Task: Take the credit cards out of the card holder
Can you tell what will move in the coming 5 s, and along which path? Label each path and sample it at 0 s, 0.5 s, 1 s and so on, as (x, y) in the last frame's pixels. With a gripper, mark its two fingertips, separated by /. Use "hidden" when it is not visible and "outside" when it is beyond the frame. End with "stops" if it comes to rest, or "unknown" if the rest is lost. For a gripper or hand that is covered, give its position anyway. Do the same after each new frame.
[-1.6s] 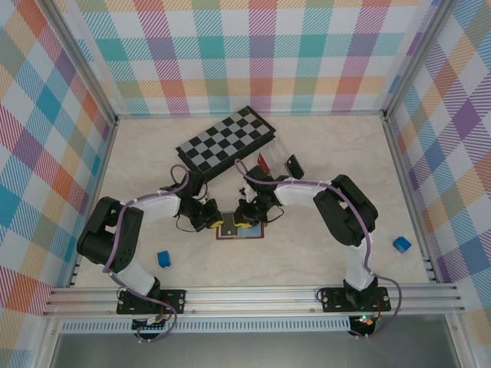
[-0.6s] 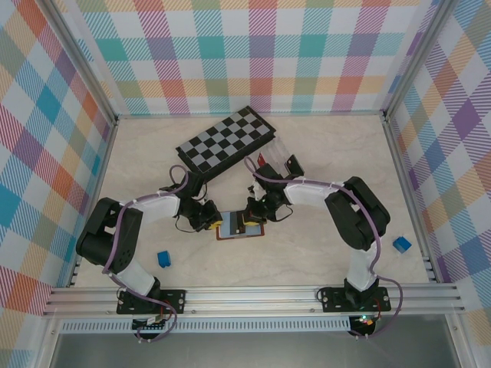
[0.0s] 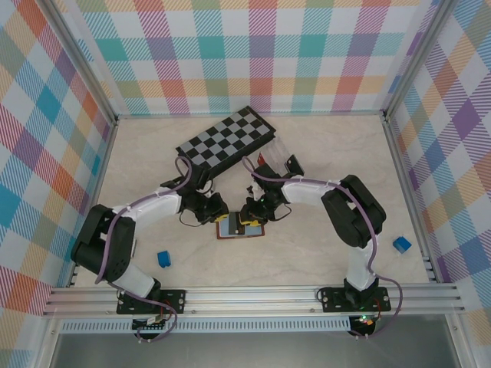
black credit card: (236, 223) (236, 223) (235, 223) (239, 219) (260, 201) (281, 182) (293, 170) stops
robot's left gripper: (226, 216)/(227, 215) (228, 222)/(228, 222) (227, 224)/(227, 224) (227, 224)/(227, 224) (220, 225)/(228, 220) (195, 211)/(220, 199) (181, 211)/(207, 199) (182, 213)/(207, 201) (185, 216)/(210, 204) stops
robot's right gripper: (242, 223)/(247, 224) (241, 223)/(247, 224) (239, 222)/(244, 223) (239, 221)/(241, 222) (245, 217)/(245, 217) (268, 180)/(268, 180) (299, 153)/(299, 153) (298, 156)/(298, 156) (298, 161)/(298, 161) (297, 165)/(299, 164) (293, 159)/(301, 157)

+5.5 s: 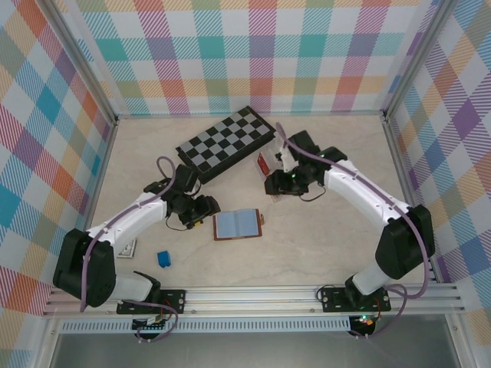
robot's left gripper: (203, 221)/(217, 213) (215, 225)/(221, 222) (218, 226)/(222, 224) (219, 227)/(223, 225) (227, 225)/(229, 224) (233, 224)/(235, 223) (220, 220)/(226, 217) (215, 225)/(226, 219) (228, 220)/(228, 220) (236, 215)/(236, 215) (215, 209)/(231, 202)
robot's right gripper: (267, 191)/(279, 192) (246, 219)/(257, 219) (247, 221)/(259, 221) (249, 223)/(257, 222) (251, 222)/(256, 222) (248, 222)/(253, 222) (248, 222)/(253, 222) (248, 222)/(253, 222) (248, 222)/(253, 222) (248, 222)/(253, 222) (242, 208)/(257, 209)

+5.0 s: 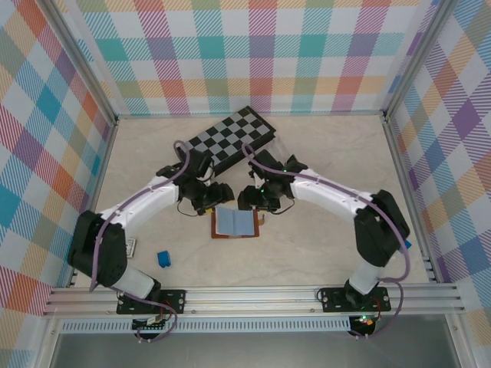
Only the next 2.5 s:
robot's left gripper: (215, 209)/(230, 201) (155, 191)/(182, 179) (134, 198)/(162, 189) (149, 193)/(176, 190) (156, 185)/(182, 184) (157, 184)/(183, 182)
robot's right gripper: (242, 208)/(257, 209) (299, 166)/(329, 169) (344, 186)/(372, 194) (331, 175)/(358, 179) (325, 175)/(351, 175) (325, 177)/(351, 177)

